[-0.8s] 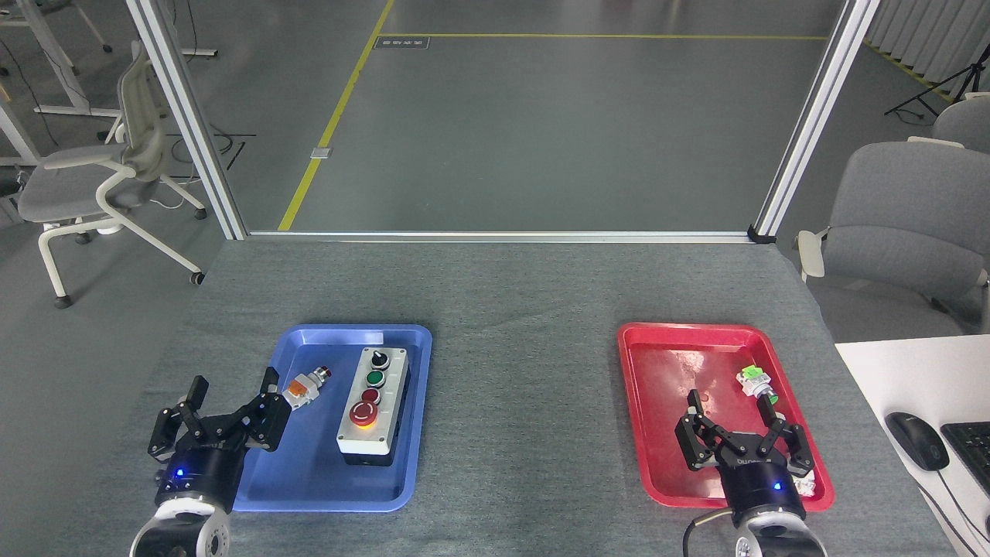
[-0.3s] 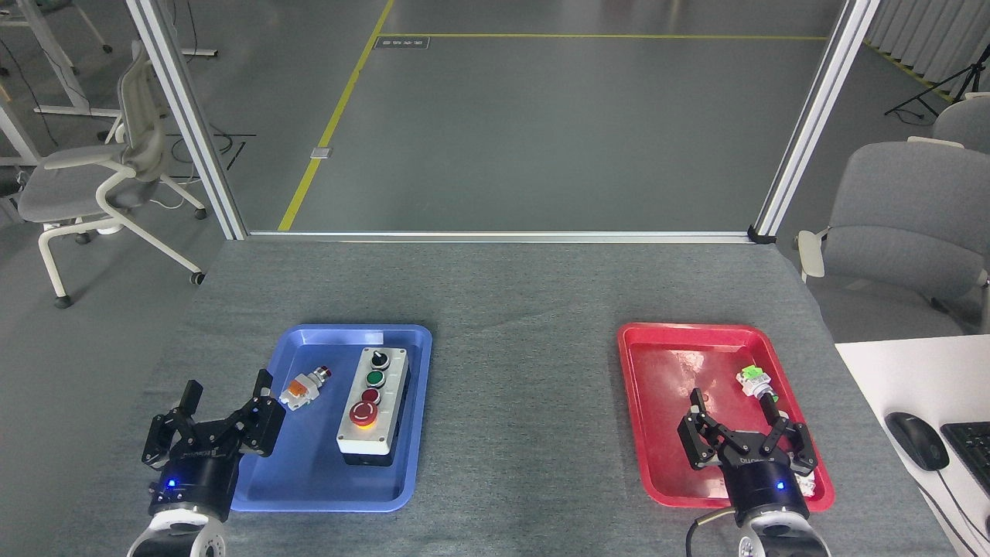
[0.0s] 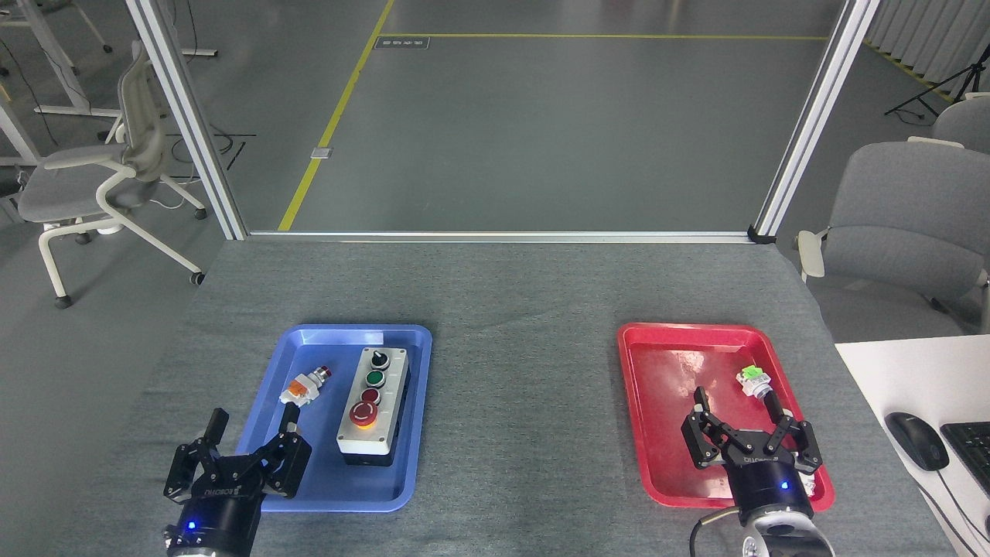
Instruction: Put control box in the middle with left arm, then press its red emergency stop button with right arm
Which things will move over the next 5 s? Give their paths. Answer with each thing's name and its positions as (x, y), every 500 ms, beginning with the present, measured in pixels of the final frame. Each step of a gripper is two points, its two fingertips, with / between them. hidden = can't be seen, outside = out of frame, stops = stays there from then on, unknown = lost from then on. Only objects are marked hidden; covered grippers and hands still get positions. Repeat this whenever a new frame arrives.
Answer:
grey button control box: (373, 405) (373, 405) (373, 405) (373, 405) (373, 405) (372, 404) (370, 402) (366, 393) (391, 369) (474, 373) (517, 408)
robot's left gripper: (218, 408)/(283, 401) (311, 451)/(378, 449) (324, 449)/(388, 447) (325, 440)/(387, 435) (324, 435)/(384, 430) (325, 428)/(384, 420) (327, 427)/(385, 419) (368, 412)/(368, 412) (347, 361)/(347, 361) (479, 386)/(479, 386) (507, 415)/(507, 415)
robot's right gripper: (763, 391)/(699, 389) (770, 393)/(706, 391) (767, 393)/(703, 392) (764, 394)/(700, 393) (759, 395)/(696, 394) (755, 397)/(692, 396) (751, 398)/(692, 397) (749, 399)/(691, 398) stops

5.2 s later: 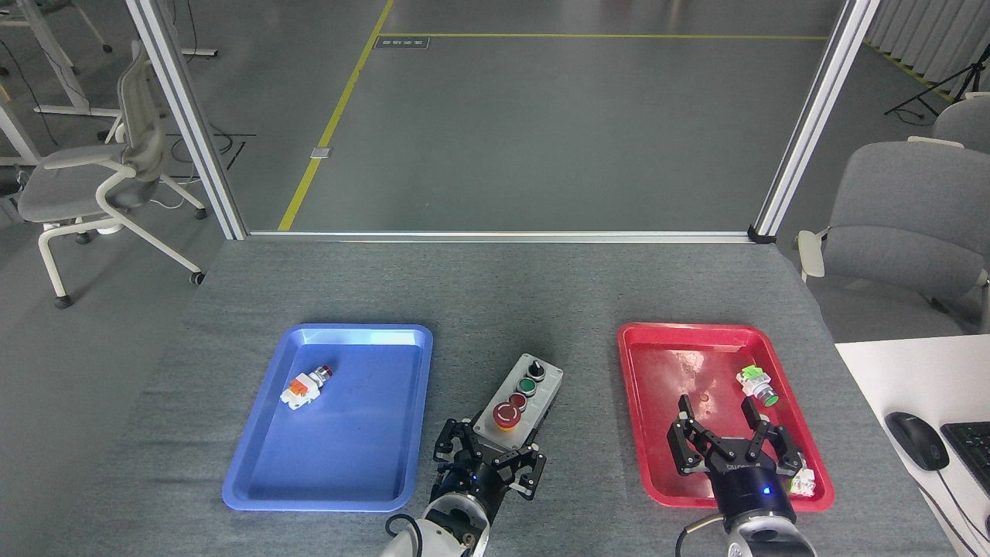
robot's left gripper: (507, 414)/(511, 416) (487, 410)/(538, 429) (493, 435)/(551, 455) (409, 434)/(468, 449) (233, 374)/(300, 375) (192, 341)/(258, 329) (200, 348)/(265, 335) (205, 358)/(270, 346) (253, 396)/(313, 383) stops
robot's right gripper: (742, 399)/(682, 398) (738, 398)/(678, 398) (732, 398)/(676, 397) (699, 391)/(682, 392) (647, 400)/(647, 400) (580, 413)/(580, 413) (536, 413)/(536, 413) (516, 428)/(516, 428) (522, 426)/(522, 426) (595, 376)/(555, 387) (711, 383)/(648, 388)

